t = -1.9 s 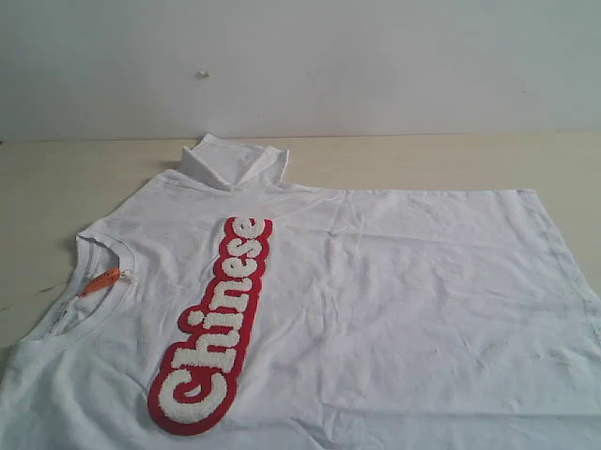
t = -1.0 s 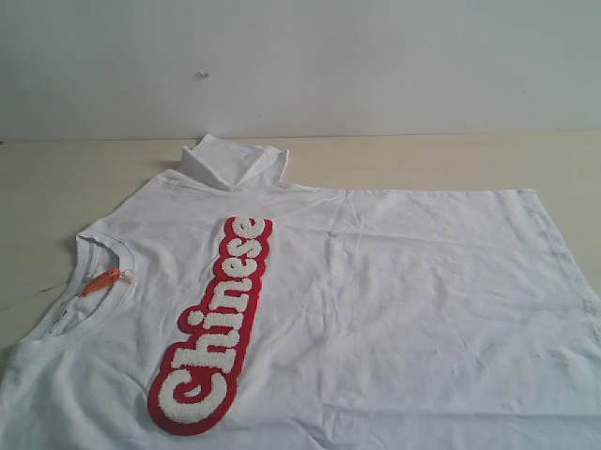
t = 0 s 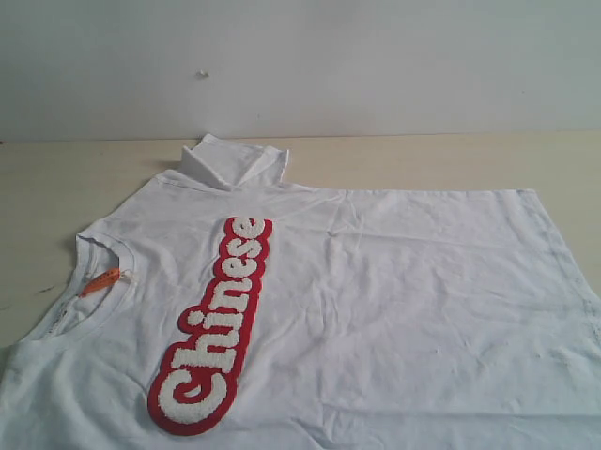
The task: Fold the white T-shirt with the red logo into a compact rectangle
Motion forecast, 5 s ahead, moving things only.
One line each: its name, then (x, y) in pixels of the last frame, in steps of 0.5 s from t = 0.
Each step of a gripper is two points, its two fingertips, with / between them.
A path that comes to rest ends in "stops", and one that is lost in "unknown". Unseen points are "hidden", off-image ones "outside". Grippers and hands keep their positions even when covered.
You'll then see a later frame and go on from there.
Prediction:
robot's left gripper: outside outside (10, 218)/(11, 218) (62, 298)/(62, 299) (84, 218)/(62, 299) (93, 215)/(68, 295) (89, 246)/(46, 321) (87, 267)/(49, 339) (95, 267)/(60, 339) (96, 270)/(59, 341) (95, 273)/(58, 344)
robot's right gripper: outside outside outside (511, 263)/(515, 258) (512, 276)/(522, 249) (509, 269)/(520, 242) (509, 269)/(520, 243) (509, 268)/(520, 242) (497, 276)/(508, 244) stops

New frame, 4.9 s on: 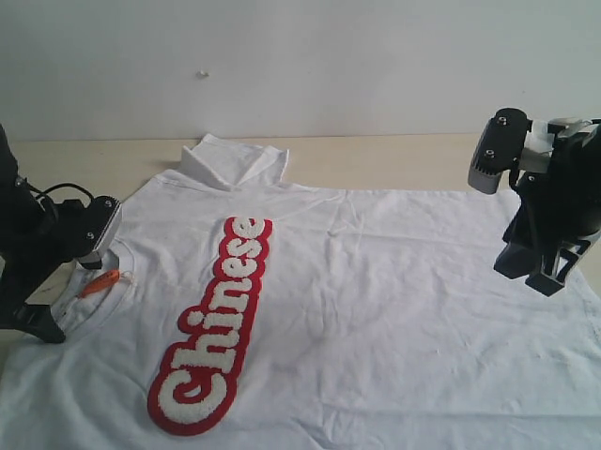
robot's right gripper: (496, 277)/(507, 245) (462, 267)/(479, 240) (455, 263)/(473, 237) (467, 294)/(499, 226) (556, 338)/(543, 248) outside/(584, 258) (594, 337)/(584, 257) (592, 337)/(577, 263) (597, 348)/(576, 275) stops

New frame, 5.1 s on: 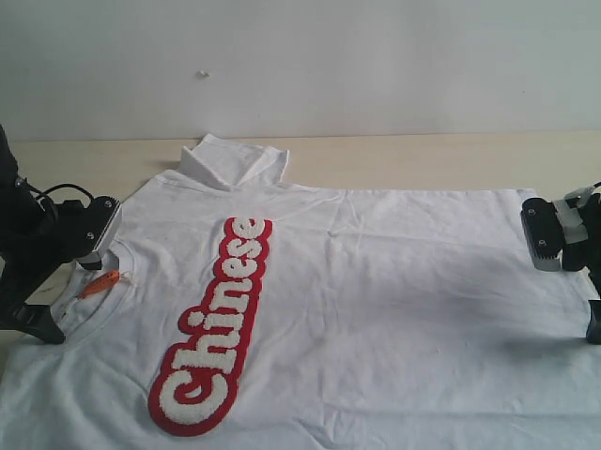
white T-shirt with red logo: (310, 317) (311, 316) (312, 315) (312, 315) (312, 315) (312, 315) (312, 315) (312, 312) (293, 298) (274, 238) (255, 177)
robot's left gripper: (95, 273)/(58, 344) (95, 273)/(58, 344) (95, 274)/(58, 345) (95, 274)/(58, 345) (95, 274)/(58, 345) (95, 274)/(58, 345) (94, 274)/(59, 345) (76, 304)/(74, 308) (42, 203)/(42, 207) outside outside
robot's right gripper: (597, 350)/(574, 277) (597, 347)/(578, 284) (587, 313)/(585, 308) (587, 313)/(586, 308) (583, 312)/(581, 307) (583, 312)/(581, 307) (583, 312)/(581, 307) (578, 313)/(577, 308) (576, 256)/(576, 250) (590, 135)/(592, 127) (598, 59)/outside

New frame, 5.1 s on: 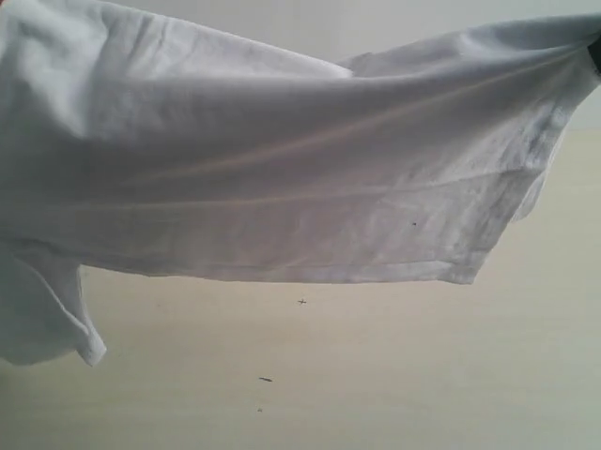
white T-shirt with red logo: (252, 165) (239, 201) (237, 231) (214, 287) (218, 250) (240, 244) (240, 244) (240, 244) (237, 250) (229, 265) (221, 276)
robot's left gripper: outside outside outside outside outside outside/(15, 146) (76, 218)/(76, 218) (116, 313)/(121, 320) (114, 324)/(121, 335) (122, 350)/(127, 361) (63, 428)/(66, 440)
robot's right gripper: (594, 58)/(599, 51) (570, 118)/(574, 111) (570, 121)/(574, 113) (505, 238)/(509, 235) (486, 159)/(492, 156) (472, 115)/(503, 102) (472, 175)/(472, 175) (478, 166)/(479, 166) (471, 175)/(472, 175) stops

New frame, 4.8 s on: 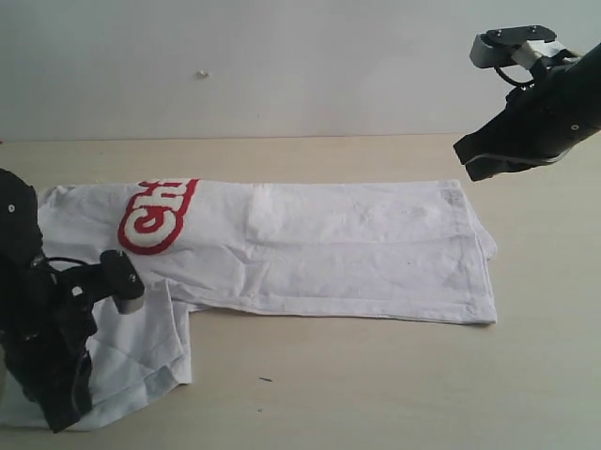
white T-shirt with red logo: (224, 275) (218, 278) (218, 278) (215, 280) (221, 280) (231, 277) (234, 272) stops
robot's left gripper: (83, 402)/(87, 414) (81, 362)/(97, 401) (119, 380)/(131, 428) (116, 387)/(123, 412) (81, 402)/(81, 409) (103, 264)/(102, 271) (157, 215)/(148, 237) (147, 246)/(147, 247) (108, 280)/(108, 281) (102, 300)/(102, 301) (105, 302)/(106, 303)
robot's right gripper: (470, 173)/(471, 173) (469, 172)/(469, 172) (468, 173)/(469, 173) (466, 172)/(467, 172) (465, 171)/(466, 170) (466, 168)/(466, 168) (464, 176)/(464, 176) (463, 179)/(464, 179) (463, 181)/(463, 181) (479, 253)/(480, 253) (453, 252)/(490, 246)

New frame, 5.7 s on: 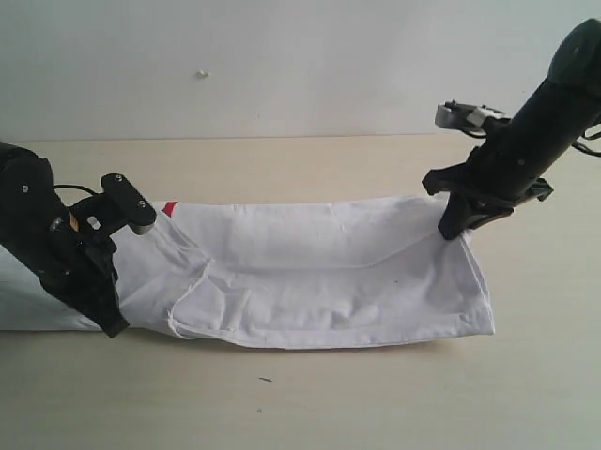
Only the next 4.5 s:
white T-shirt with red logo: (235, 272) (235, 274) (235, 276) (232, 278) (220, 276) (219, 273) (233, 282) (231, 283) (226, 286) (219, 287)
robot's left gripper: (110, 303)/(110, 304) (127, 301)/(128, 302) (224, 318)/(224, 319) (296, 332)/(297, 333) (298, 333)/(299, 334) (298, 334)/(298, 335) (297, 336)/(297, 337) (293, 345)/(293, 346) (293, 345)/(293, 346) (298, 350)/(298, 351)
robot's right gripper: (443, 233)/(448, 233) (385, 205)/(408, 206) (474, 235)/(509, 232) (440, 283)/(455, 284) (383, 223)/(387, 224) (395, 202)/(406, 204) (462, 234)/(498, 232) (444, 291)/(476, 295) (436, 273)/(446, 275) (404, 232)/(423, 240)

